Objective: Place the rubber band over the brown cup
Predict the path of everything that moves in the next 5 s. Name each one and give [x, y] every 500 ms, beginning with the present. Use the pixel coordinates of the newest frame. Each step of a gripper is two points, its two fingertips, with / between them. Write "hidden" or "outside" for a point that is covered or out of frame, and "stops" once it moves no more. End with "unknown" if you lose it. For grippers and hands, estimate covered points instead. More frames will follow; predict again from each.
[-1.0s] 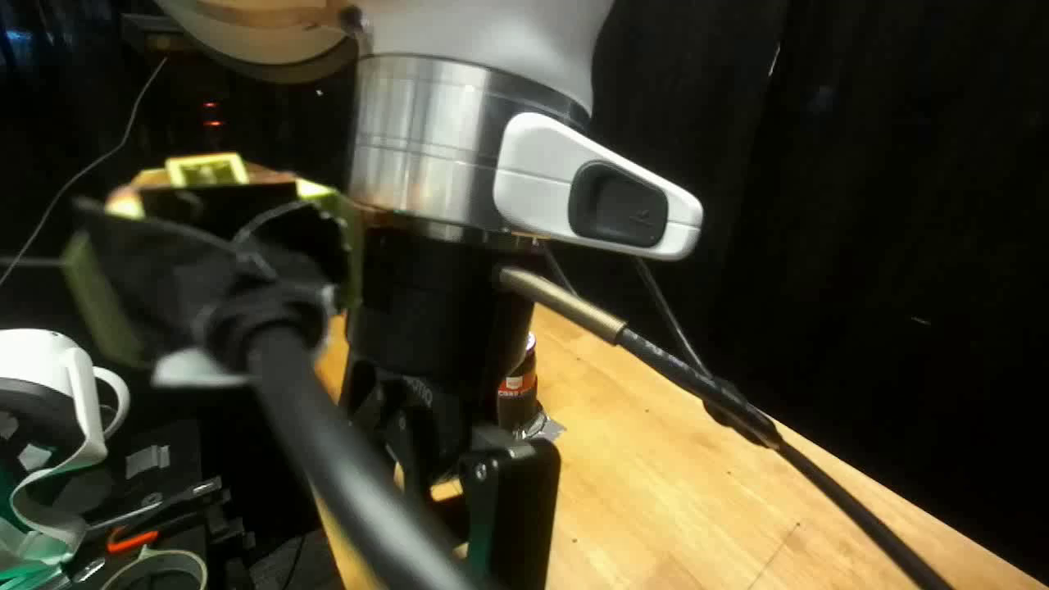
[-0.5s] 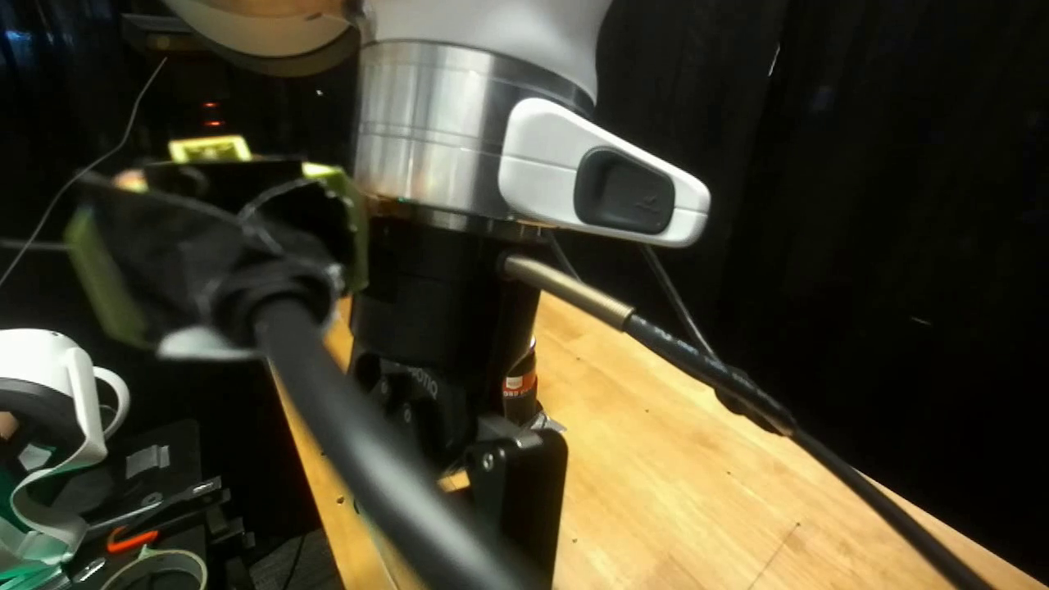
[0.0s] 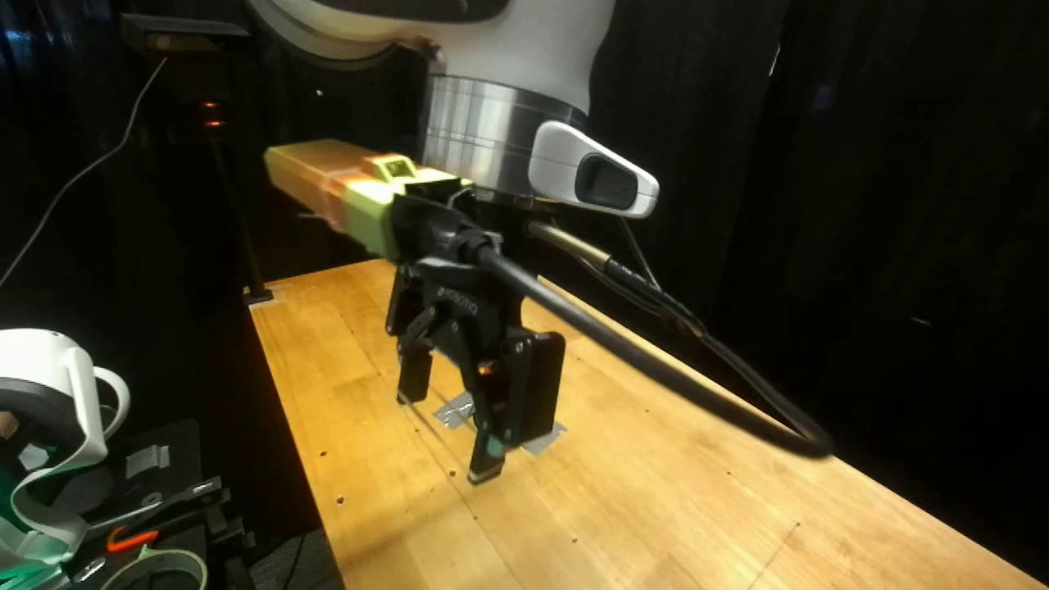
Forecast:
rubber band: [439, 438] [469, 382] [499, 327] [519, 319] [527, 337] [524, 340] [511, 346] [502, 351] [499, 361] [498, 369] [501, 370]
gripper: [478, 489]/[410, 413] [519, 381]/[459, 337] [538, 341]/[482, 305] [545, 336]/[495, 301] [556, 364]/[509, 329] [553, 359]/[506, 327] [526, 373]/[481, 336] [523, 378]/[478, 340] [522, 381]/[477, 344] [517, 394]/[473, 359] [519, 388]/[476, 354]

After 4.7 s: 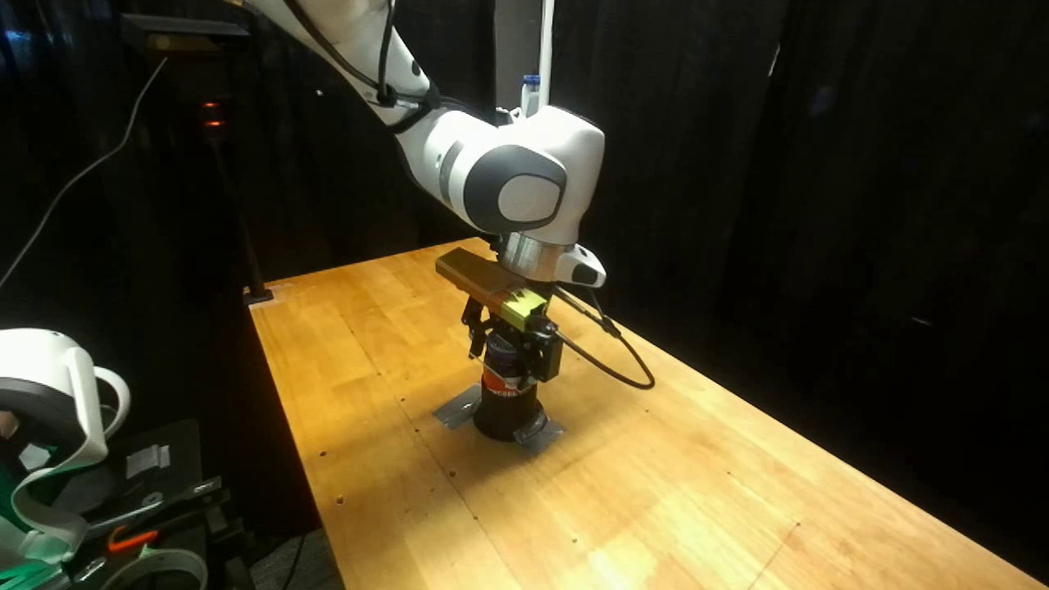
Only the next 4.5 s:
gripper: [519, 392]/[475, 358] [517, 386]/[473, 352] [498, 385]/[472, 364] [497, 390]/[494, 387] [487, 369]/[483, 365] [483, 347]/[478, 344] [505, 383]/[496, 376] [512, 376]/[469, 352] [498, 377]/[439, 345] [480, 391]/[421, 359]

